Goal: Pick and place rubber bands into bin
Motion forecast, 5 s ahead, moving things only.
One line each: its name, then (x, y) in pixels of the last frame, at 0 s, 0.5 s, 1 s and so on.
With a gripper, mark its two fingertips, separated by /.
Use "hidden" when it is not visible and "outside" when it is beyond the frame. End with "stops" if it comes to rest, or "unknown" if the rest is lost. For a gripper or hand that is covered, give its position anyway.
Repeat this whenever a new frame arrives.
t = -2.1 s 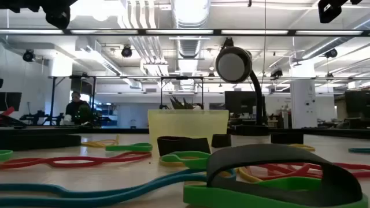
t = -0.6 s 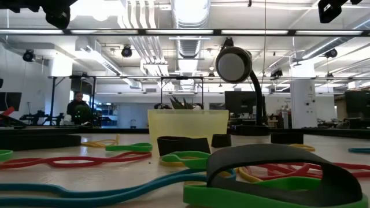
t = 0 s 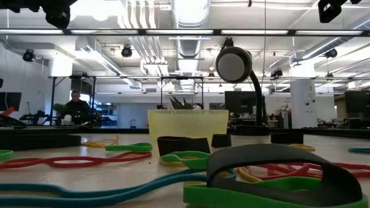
large black rubber band: (38, 142) (38, 142) (38, 142) (38, 142) (38, 142) (38, 142) (38, 142) (38, 142) (44, 138) (70, 120) (133, 85)
robot's left gripper: (86, 4)/outside (86, 4)/outside outside outside (95, 31)/(84, 23) (104, 94)/(95, 91) (81, 121)/(70, 125) (74, 136)/(62, 141) (65, 144)/(64, 144) (90, 106)/(90, 106) (148, 62)/(148, 62)
robot's right gripper: outside outside (275, 17)/(272, 19) (251, 24)/(249, 26) (259, 77)/(257, 77) (266, 64)/(264, 65) (270, 66)/(267, 66) (274, 78)/(271, 78) (275, 84)/(272, 84) (264, 77)/(262, 77) (261, 74)/(259, 73)

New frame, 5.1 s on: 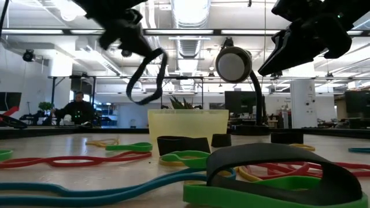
large black rubber band: (147, 77) (170, 90) hidden hidden hidden hidden hidden hidden hidden hidden hidden
wide black rubber band: (287, 138) (287, 138) (287, 138) (287, 138) (287, 138) (287, 138) (287, 138) (287, 138) (274, 124) (225, 73) hidden
robot's left gripper: (156, 57)/(156, 57) (177, 68)/(177, 68) (189, 94)/(189, 94) (185, 91)/(186, 95) (153, 85)/(152, 88) (119, 57)/(114, 57) (101, 60)/(93, 59) (98, 66)/(90, 66) (98, 66)/(90, 65) (98, 71)/(90, 70) (98, 84)/(89, 85)
robot's right gripper: (261, 74)/(259, 73) (260, 74)/(259, 74) (265, 86)/(264, 85) (263, 84)/(261, 83) (279, 111)/(277, 111) (278, 133)/(276, 131) (287, 135)/(286, 133) (289, 137)/(288, 136) (278, 132)/(278, 132) (214, 75)/(214, 75) (195, 103)/(195, 103)

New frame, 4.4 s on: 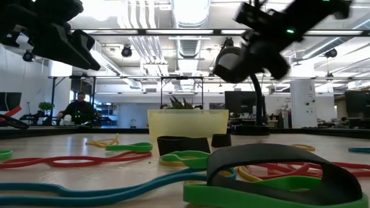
thin yellow rubber band: (102, 142) (102, 142) (102, 142) (102, 142) (102, 142) (105, 140) (125, 126) (150, 109) (175, 92) hidden hidden
robot's left gripper: (98, 68)/(90, 68) (98, 82)/(90, 83) (98, 83)/(90, 84) (108, 113)/(98, 119) (124, 133)/(115, 141) (125, 136)/(124, 137) (138, 92)/(138, 92) (158, 36)/(158, 36) (179, 71)/(179, 71) (187, 95)/(187, 95) (180, 95)/(180, 99)
robot's right gripper: (223, 78)/(223, 78) (197, 100)/(197, 100) (191, 98)/(192, 97) (190, 74)/(190, 72) (212, 40)/(211, 39) (219, 35)/(218, 34) (220, 36)/(219, 35) (220, 37)/(220, 36) (221, 38)/(221, 38) (223, 41)/(222, 41) (242, 75)/(241, 75)

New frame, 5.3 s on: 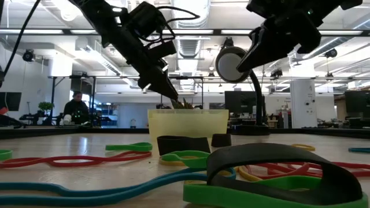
small black rubber band: (221, 140) (221, 140) (221, 140) (221, 140) (223, 138) (205, 117) (188, 96) hidden hidden hidden hidden
robot's left gripper: (176, 95)/(176, 98) (156, 84)/(155, 86) (128, 55)/(124, 55) (114, 48)/(110, 46) (117, 52)/(113, 50) (118, 53)/(114, 52) (119, 69)/(115, 69) (120, 74)/(115, 74) (106, 88)/(97, 87) (119, 106)/(107, 107) (149, 131)/(138, 136)
robot's right gripper: (238, 70)/(237, 70) (234, 103)/(231, 102) (220, 128)/(218, 126) (223, 135)/(221, 134) (227, 140)/(226, 139) (209, 120)/(209, 120) (189, 97)/(189, 97) (195, 106)/(196, 105) (199, 91)/(199, 88) (213, 60)/(211, 59) (214, 58)/(213, 58)

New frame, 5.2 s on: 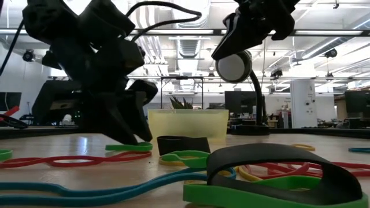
green rubber band: (129, 147) (129, 148) (142, 106) (164, 81) hidden hidden hidden hidden hidden hidden hidden
robot's left gripper: (148, 141)/(137, 146) (144, 148)/(142, 148) (154, 105)/(154, 105) (173, 67)/(173, 67) (180, 94)/(180, 94) (182, 99)/(183, 101) (160, 96)/(159, 98) (134, 79)/(130, 80) (129, 77)/(125, 77) stops
robot's right gripper: (214, 58)/(213, 58) (215, 59)/(214, 58) (218, 62)/(217, 61) (218, 63)/(217, 62) (219, 63)/(218, 62) (221, 66)/(220, 66) (251, 103)/(249, 103) (271, 115)/(268, 116) (279, 122)/(276, 123) (287, 128)/(283, 128) (284, 141)/(280, 141)

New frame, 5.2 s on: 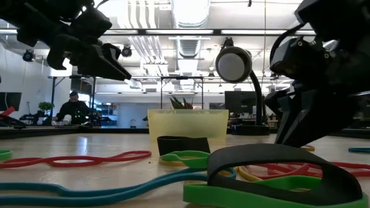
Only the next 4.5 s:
yellow rubber band: (294, 148) (294, 148) (242, 113) (210, 86) (196, 92) hidden hidden hidden hidden hidden
robot's left gripper: (129, 78)/(125, 78) (130, 78)/(126, 79) (129, 79)/(125, 80) (130, 79)/(126, 79) (130, 78)/(126, 79) (131, 77)/(127, 78) (124, 83)/(117, 83) (133, 101)/(120, 104) (160, 114)/(146, 119) (170, 125)/(156, 131)
robot's right gripper: (281, 151)/(276, 150) (275, 150)/(275, 150) (236, 95)/(236, 95) (198, 59)/(198, 59) (191, 79)/(191, 79) (190, 102)/(190, 102) (188, 96)/(189, 95) (202, 48)/(200, 48) (231, 44)/(231, 44) (234, 45)/(234, 45)

